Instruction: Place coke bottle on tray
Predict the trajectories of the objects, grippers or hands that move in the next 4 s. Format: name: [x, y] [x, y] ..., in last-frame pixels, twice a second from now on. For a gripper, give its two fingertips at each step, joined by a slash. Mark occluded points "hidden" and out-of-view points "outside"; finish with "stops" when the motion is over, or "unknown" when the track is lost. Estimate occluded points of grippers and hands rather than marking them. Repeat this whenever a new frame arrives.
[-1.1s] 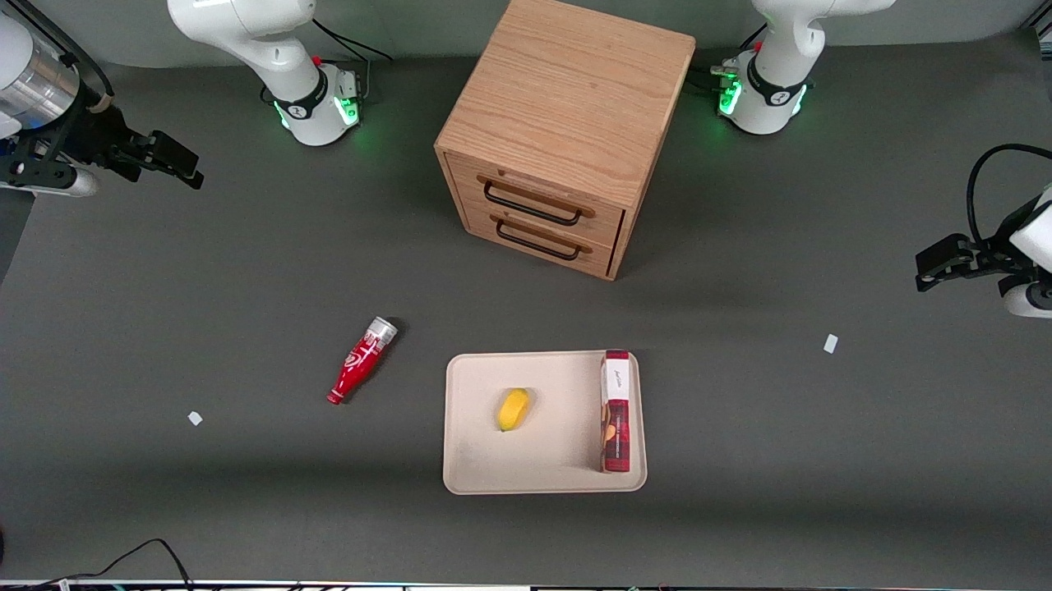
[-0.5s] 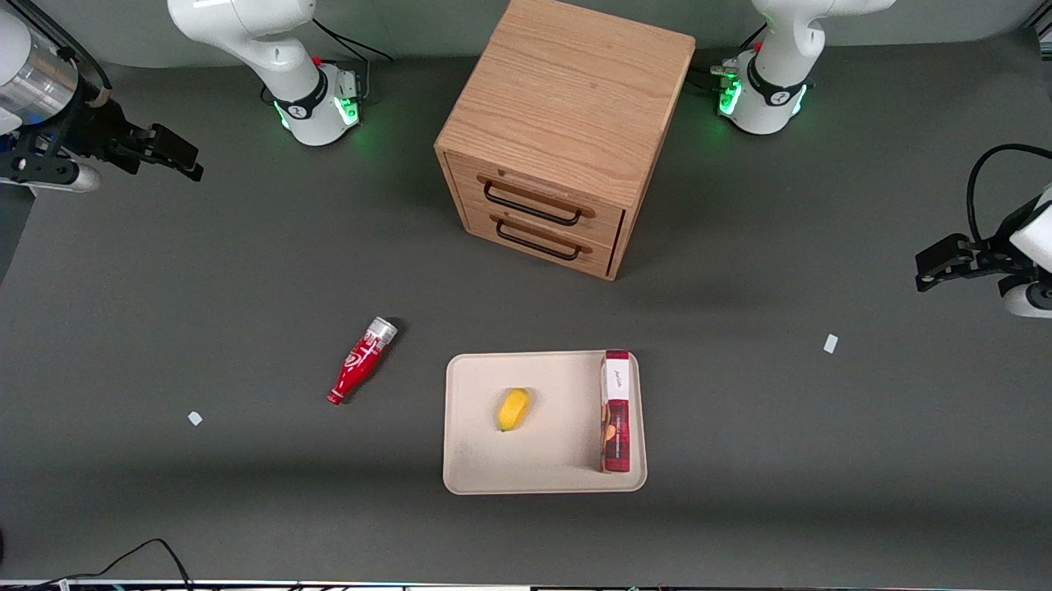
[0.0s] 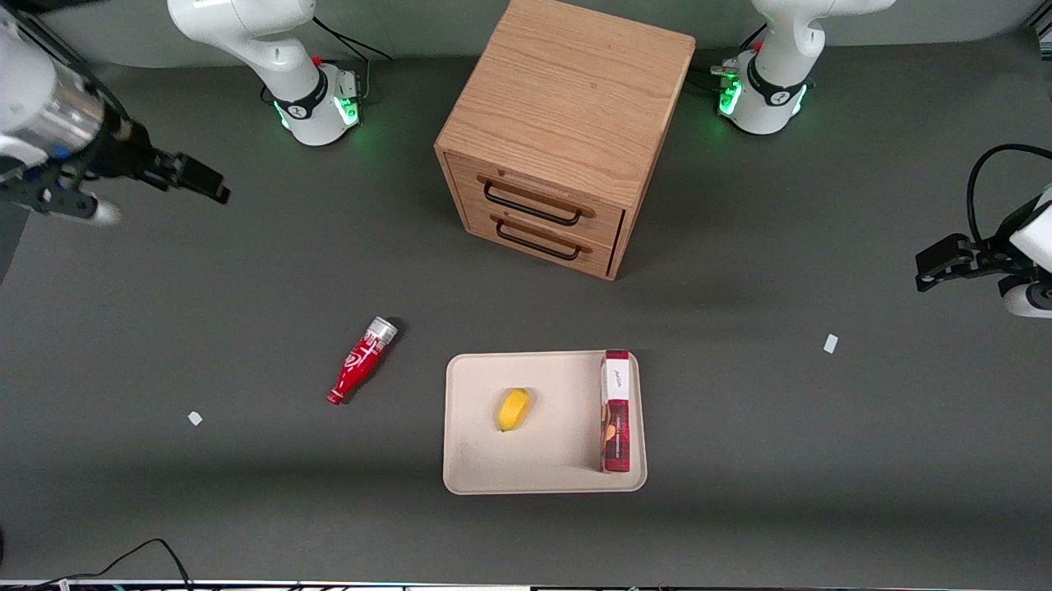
red coke bottle: [363, 358] [363, 358] [363, 358] [374, 361] [401, 369] [443, 407] [474, 426] [483, 430] [483, 430]
gripper: [171, 186]/[225, 197] [302, 292]/[339, 320] [342, 343]/[373, 369] [364, 355]/[382, 369] [388, 360]/[412, 371] [442, 407]/[465, 416] [450, 416]/[482, 429] [388, 382]/[434, 400] [212, 274]/[267, 282]

